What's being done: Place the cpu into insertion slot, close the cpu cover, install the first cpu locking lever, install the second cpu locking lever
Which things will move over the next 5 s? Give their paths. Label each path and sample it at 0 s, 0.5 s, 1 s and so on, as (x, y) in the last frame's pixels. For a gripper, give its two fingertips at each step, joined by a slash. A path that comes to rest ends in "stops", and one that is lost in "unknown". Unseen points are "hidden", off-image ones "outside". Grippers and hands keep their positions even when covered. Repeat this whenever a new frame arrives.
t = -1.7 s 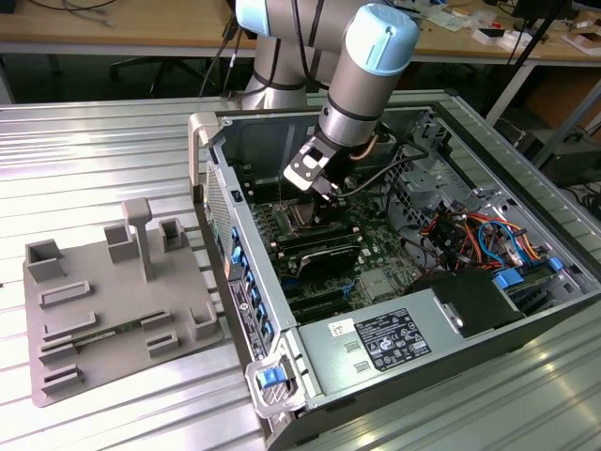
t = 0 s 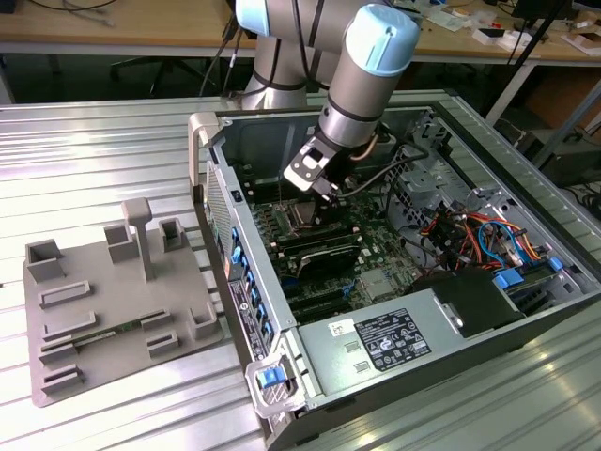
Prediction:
gripper: (317, 223)/(306, 200) (317, 222)/(306, 199) (318, 222)/(306, 200) (318, 223)/(306, 200) (319, 224)/(307, 201) (319, 222)/(307, 199) (319, 222)/(307, 199) (318, 220)/(306, 197) (318, 218)/(307, 195) (316, 213)/(307, 196) (312, 205)/(312, 204)

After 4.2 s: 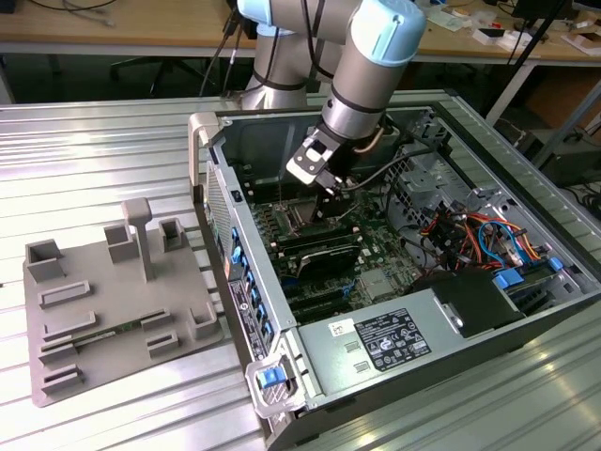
gripper: (319, 217)/(307, 194) (313, 209)/(309, 200) (312, 206)/(312, 206) (312, 209)/(312, 208) (313, 206)/(313, 206) (314, 203)/(314, 202) (316, 198)/(315, 198) (317, 194)/(317, 193) stops

